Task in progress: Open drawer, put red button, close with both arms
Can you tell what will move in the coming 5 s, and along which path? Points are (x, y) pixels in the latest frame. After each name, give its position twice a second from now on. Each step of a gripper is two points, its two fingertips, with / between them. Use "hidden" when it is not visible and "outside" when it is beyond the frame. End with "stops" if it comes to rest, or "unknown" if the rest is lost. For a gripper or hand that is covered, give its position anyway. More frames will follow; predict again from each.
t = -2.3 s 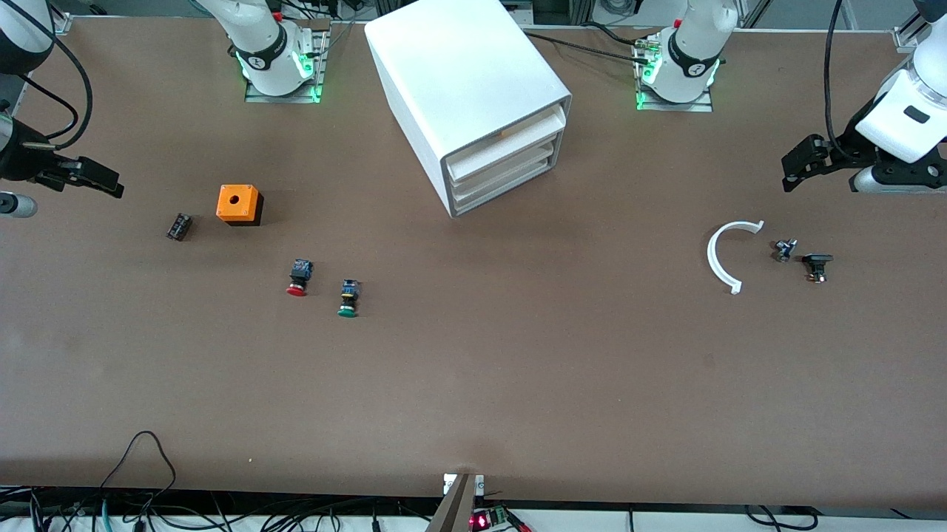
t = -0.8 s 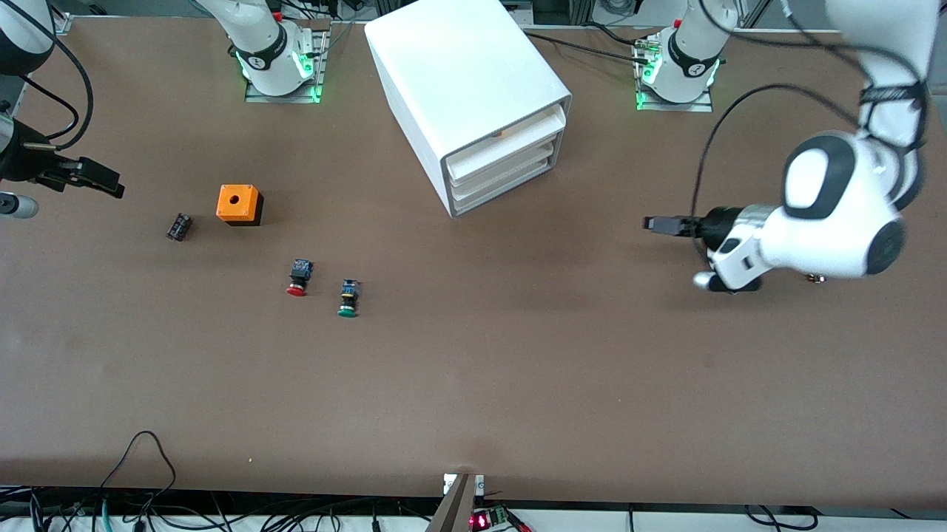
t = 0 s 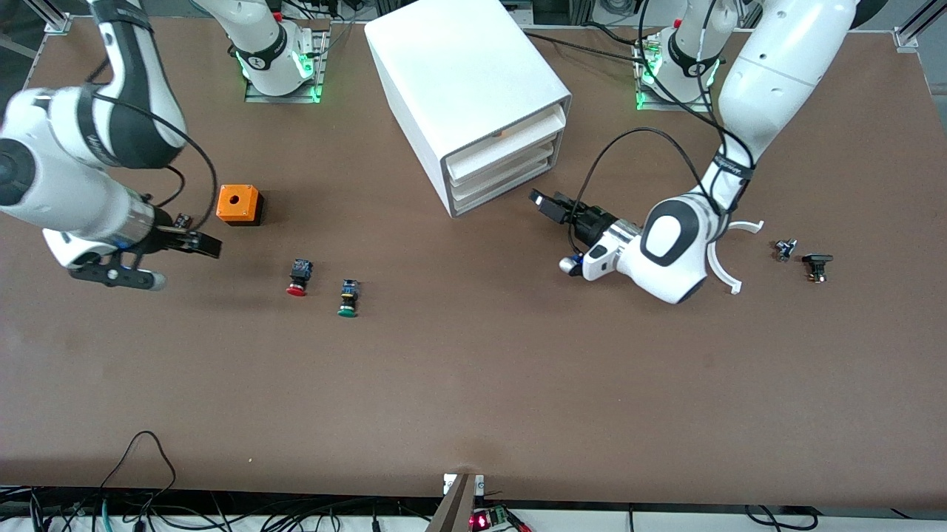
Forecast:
red push button: (299, 278) (299, 278) (299, 278) (299, 278) (299, 278) (299, 278) (299, 278) (299, 278) (298, 285) (286, 299) (365, 277)
white drawer: (482, 121) (482, 121) (482, 121) (485, 126) (514, 170) (522, 182) stops
robot's left gripper: (530, 191)/(551, 194) (509, 162)/(527, 165) (501, 150)/(516, 153) (504, 154)/(508, 155) (546, 206)/(548, 207) (579, 235)/(589, 240) (667, 242)/(699, 257) (748, 184)/(800, 203) (783, 201)/(846, 216) (788, 195)/(851, 208) (769, 172)/(834, 176)
robot's right gripper: (170, 245)/(216, 253) (231, 261)/(274, 267) (263, 268)/(303, 266) (271, 265)/(310, 263) (273, 266)/(311, 264) (278, 268)/(312, 267) (287, 272)/(311, 271) (293, 273)/(309, 273) (290, 284)/(306, 283) (274, 292)/(294, 290) (348, 275)/(367, 264)

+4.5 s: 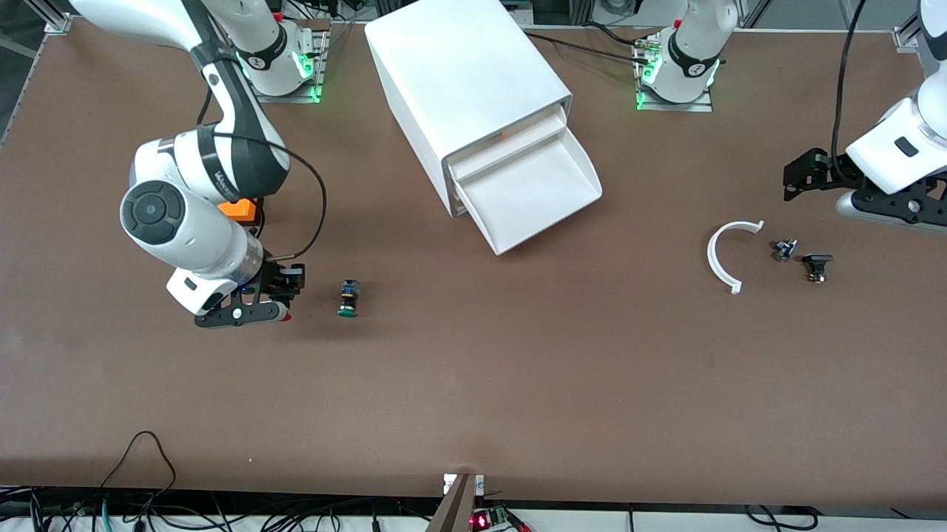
red push button: (286, 300) (369, 276) (439, 257) (481, 230) (524, 204) (531, 198) (527, 198) (523, 198) (521, 198) (514, 188) hidden
white drawer: (522, 182) (522, 182) (522, 182) (522, 182) (522, 182) (522, 182) (522, 182) (522, 182) (522, 182) (515, 171) (493, 139)
robot's left gripper: (787, 195)/(850, 206) (768, 171)/(833, 175) (762, 181)/(825, 185) (754, 201)/(813, 205) (727, 225)/(780, 231) (725, 227)/(778, 233) (725, 227)/(778, 233) (719, 229)/(772, 232) (602, 272)/(645, 266) (545, 259)/(582, 250) (500, 204)/(537, 195)
robot's right gripper: (275, 292)/(295, 290) (353, 273)/(372, 262) (424, 267)/(434, 248) (490, 242)/(494, 224) (518, 218)/(517, 202) (511, 211)/(509, 195) (512, 207)/(509, 190) (516, 214)/(516, 176) (438, 259)/(462, 217) (302, 305)/(361, 285) (202, 261)/(258, 268)

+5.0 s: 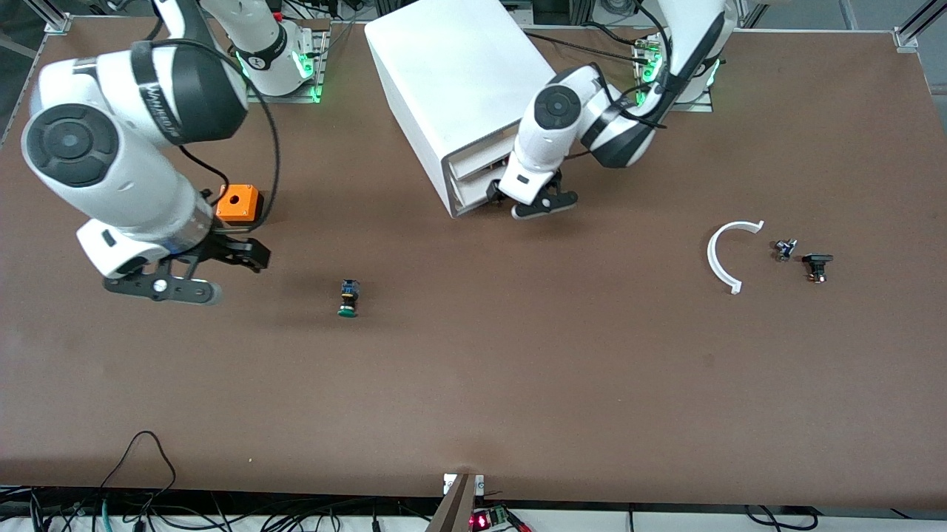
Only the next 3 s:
robot's left gripper: (498, 202)/(535, 193) (491, 187)/(529, 179) (527, 224)/(566, 211) (681, 244)/(730, 236) (782, 192)/(842, 188) (799, 188)/(858, 185) (795, 183)/(855, 180)
robot's right gripper: (198, 259)/(255, 267) (109, 240)/(168, 253) (85, 231)/(142, 245) (65, 216)/(120, 227) (64, 199)/(118, 209) (64, 190)/(119, 198) (65, 191)/(121, 197)

